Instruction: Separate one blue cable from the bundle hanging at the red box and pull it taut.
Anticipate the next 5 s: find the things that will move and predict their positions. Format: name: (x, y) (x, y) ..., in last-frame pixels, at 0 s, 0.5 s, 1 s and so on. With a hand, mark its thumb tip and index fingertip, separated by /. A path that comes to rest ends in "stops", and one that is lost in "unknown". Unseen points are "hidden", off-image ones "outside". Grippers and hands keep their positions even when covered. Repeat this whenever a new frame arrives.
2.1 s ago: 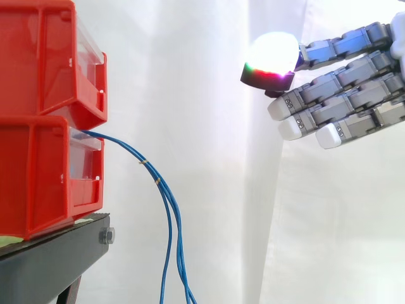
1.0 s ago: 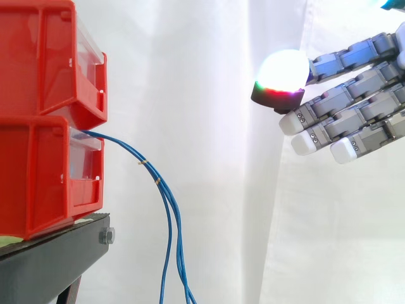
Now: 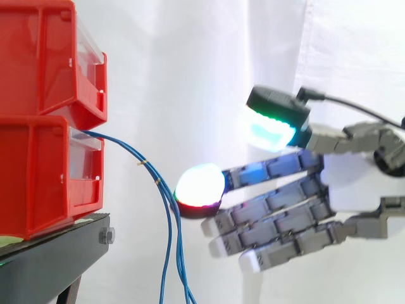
blue cable: (174, 201) (174, 201) (174, 201) (174, 201) (175, 201) (178, 201) (184, 200) (191, 200) (206, 194) (213, 191) (221, 185)
blue cable with yellow tag: (173, 203) (173, 203) (173, 203) (174, 203) (175, 203) (178, 202) (186, 201) (193, 199) (208, 194) (216, 190) (224, 184)
blue cable with yellow tag: (163, 194) (163, 194) (163, 194) (163, 194) (164, 194) (168, 194) (175, 192) (183, 191) (198, 186) (206, 183) (215, 176)
five-fingered robot hand: (251, 130)/(185, 184) (216, 204)/(149, 256) (211, 212)/(126, 271) (203, 174)/(113, 237) (195, 148)/(103, 217) (192, 132)/(102, 205) (196, 128)/(114, 202) (200, 125)/(126, 199) (204, 109)/(140, 180) (201, 129)/(151, 174) (200, 147)/(162, 167)

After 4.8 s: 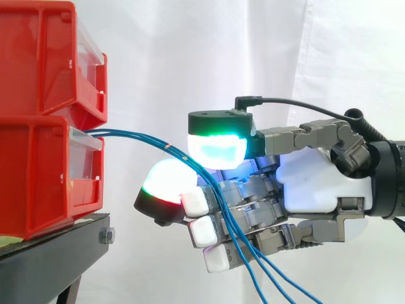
blue cable: (216, 190) (230, 174) (237, 164) (240, 161) (248, 156) (248, 157) (247, 157) (249, 156) (248, 156) (251, 157) (254, 156)
blue cable with yellow tag: (219, 189) (235, 174) (243, 167) (247, 165) (253, 160) (252, 161) (252, 161) (254, 160) (253, 159) (256, 160) (190, 176)
blue cable with yellow tag: (210, 181) (225, 165) (230, 154) (230, 149) (238, 144) stops
five-fingered robot hand: (197, 153)/(158, 174) (204, 133)/(170, 154) (209, 126)/(182, 143) (212, 123)/(192, 141) (214, 105)/(201, 137) (211, 113)/(200, 137) (211, 118)/(200, 137) (208, 117)/(202, 136) (207, 118)/(202, 137) (218, 122)/(202, 138) (221, 112)/(202, 137)

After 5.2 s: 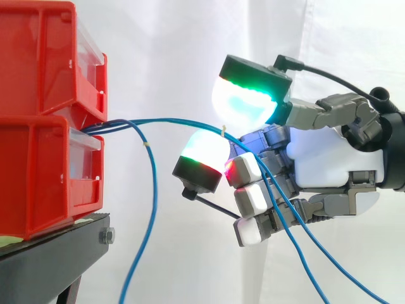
blue cable: (254, 155) (257, 145) (256, 145) (255, 140) (252, 137) (249, 135) (250, 135) (257, 137) (255, 136) (253, 135) (251, 134)
blue cable with yellow tag: (155, 184) (166, 185) (153, 187) (153, 188) (149, 190) (144, 193) stops
blue cable with yellow tag: (239, 144) (244, 136) (245, 134) (232, 130) (213, 155) (194, 180) (188, 181) (185, 182) stops
five-fingered robot hand: (220, 106)/(202, 137) (219, 108)/(210, 127) (229, 112)/(211, 126) (222, 106)/(213, 122) (217, 104)/(212, 123) (211, 103)/(211, 123) (212, 103)/(212, 123) (213, 105)/(211, 124) (213, 105)/(212, 125) stops

